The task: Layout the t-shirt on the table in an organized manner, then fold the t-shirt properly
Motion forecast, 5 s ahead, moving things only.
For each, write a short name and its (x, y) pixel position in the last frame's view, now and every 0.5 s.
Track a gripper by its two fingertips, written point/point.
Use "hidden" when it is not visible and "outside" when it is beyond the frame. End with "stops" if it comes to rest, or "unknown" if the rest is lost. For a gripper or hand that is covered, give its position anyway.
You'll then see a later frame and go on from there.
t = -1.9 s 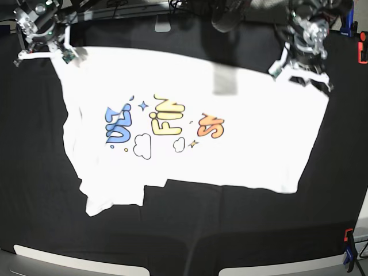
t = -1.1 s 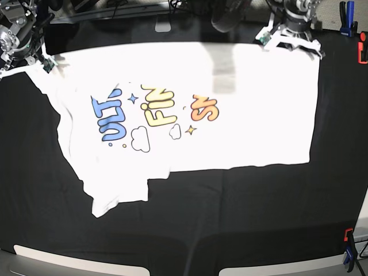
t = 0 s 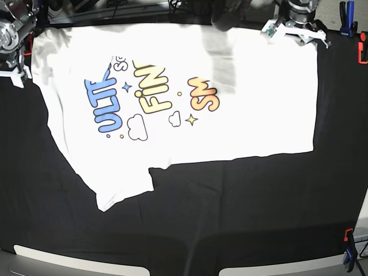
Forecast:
robot's left gripper: (307, 45)/(298, 36) (332, 55)/(322, 48) (311, 76)/(299, 70) (300, 90)/(287, 84) (290, 69)/(279, 62) (306, 81)/(296, 74) (307, 85)/(296, 77) (318, 144)/(306, 138) (336, 178)/(325, 179) (320, 151)/(313, 154) (308, 140)/(301, 143)
robot's right gripper: outside outside outside outside outside outside outside (15, 105)/(3, 112) (29, 122)/(16, 128) stops

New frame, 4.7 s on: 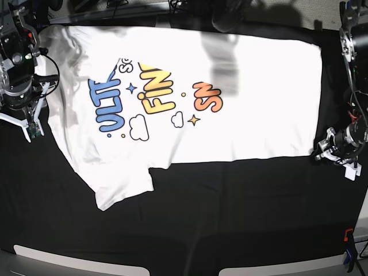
white printed t-shirt: (173, 101) (173, 101) (173, 101) (173, 101) (173, 101) (173, 101) (173, 101) (176, 104) (180, 107) (181, 105) (181, 97)
robot's left gripper: (316, 146)/(309, 149) (301, 138)/(294, 141) (298, 138)/(298, 138) (296, 139)/(296, 139) (290, 139)/(290, 139) (290, 139)/(290, 139) (290, 146)/(290, 146) (294, 169)/(294, 169) (299, 152)/(299, 152) (290, 118)/(290, 118) (298, 124)/(298, 124)
robot's right gripper: (30, 121)/(17, 128) (28, 122)/(15, 129) (55, 127)/(41, 133) (61, 196)/(48, 197) (81, 196)/(71, 196) (99, 172)/(89, 172) (100, 188)/(99, 188) (106, 206)/(105, 206) (114, 173)/(113, 173) (96, 143)/(95, 144) (63, 121)/(63, 121)

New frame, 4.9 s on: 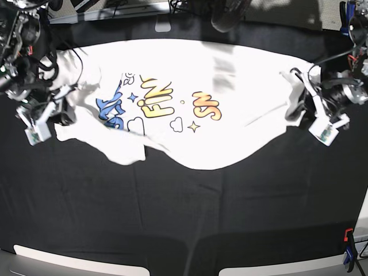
white printed t-shirt: (181, 100) (179, 89) (173, 82) (173, 83) (173, 84) (173, 84) (173, 84) (173, 84) (173, 84) (175, 84) (180, 84)
robot's left gripper: (290, 120)/(290, 119) (303, 98)/(303, 98) (306, 96)/(306, 96) (314, 99)/(299, 87) (329, 111)/(309, 103) (322, 111)/(306, 109) (336, 95)/(324, 94) (325, 81)/(318, 82) (300, 76)/(294, 78) (298, 83)/(298, 83) (310, 101)/(309, 101)
robot's right gripper: (72, 124)/(71, 124) (59, 113)/(58, 113) (49, 102)/(48, 103) (54, 97)/(42, 103) (59, 100)/(47, 106) (53, 103)/(40, 107) (60, 90)/(46, 96) (60, 90)/(46, 96) (62, 91)/(48, 97) (62, 91)/(48, 97) (71, 97)/(56, 105)

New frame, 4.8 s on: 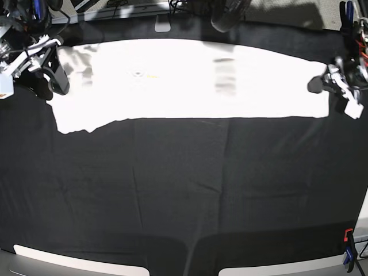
white printed t-shirt: (178, 83) (182, 85) (154, 82) (152, 82) (151, 82) (151, 82) (151, 82) (151, 82) (151, 82) (151, 87) (149, 102)
robot's left gripper: (312, 89)/(311, 89) (289, 105)/(288, 104) (225, 100)/(224, 99) (220, 103)/(206, 95) stops
robot's right gripper: (63, 92)/(50, 98) (69, 97)/(54, 106) (68, 102)/(53, 111) (67, 102)/(52, 110) (44, 104)/(28, 108) (36, 91)/(14, 93) (41, 91)/(30, 86) (45, 89)/(37, 82) (78, 91)/(68, 88) (74, 87)/(71, 86) (56, 147)/(55, 147)

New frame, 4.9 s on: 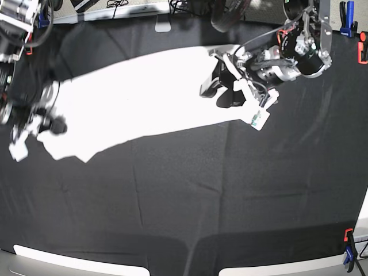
white printed t-shirt: (148, 99) (152, 113) (162, 111) (173, 110) (183, 109) (184, 106) (184, 104) (185, 103) (185, 103) (185, 103) (189, 110)
robot's left gripper: (219, 104)/(205, 95) (219, 104)/(205, 95) (219, 104)/(205, 95) (220, 102)/(206, 93) (220, 102)/(206, 93) (241, 114)/(225, 108) (246, 114)/(231, 108) (268, 117)/(252, 113) (213, 114)/(196, 103) (175, 60)/(163, 47) (215, 90)/(204, 78)
robot's right gripper: (60, 136)/(60, 136) (75, 157)/(74, 157) (125, 145)/(124, 146) (181, 133)/(181, 134) (208, 127)/(207, 128) (213, 124)/(212, 125) (223, 110)/(215, 119) (226, 133)/(218, 146) (170, 198)/(157, 207) (170, 158)/(161, 165) (160, 144)/(151, 150)

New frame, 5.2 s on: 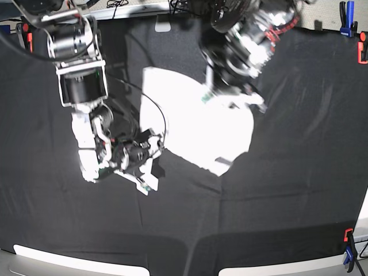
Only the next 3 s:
white printed t-shirt: (195, 119) (195, 106) (195, 96) stops
robot's left gripper: (238, 110)/(227, 100) (258, 117)/(246, 108) (273, 119)/(261, 112) (297, 124)/(281, 117) (314, 89)/(298, 84) (332, 48)/(316, 43) outside
robot's right gripper: (156, 135)/(147, 142) (153, 99)/(144, 108) (149, 77)/(138, 87) (117, 83)/(105, 91) (88, 25)/(77, 30) outside outside

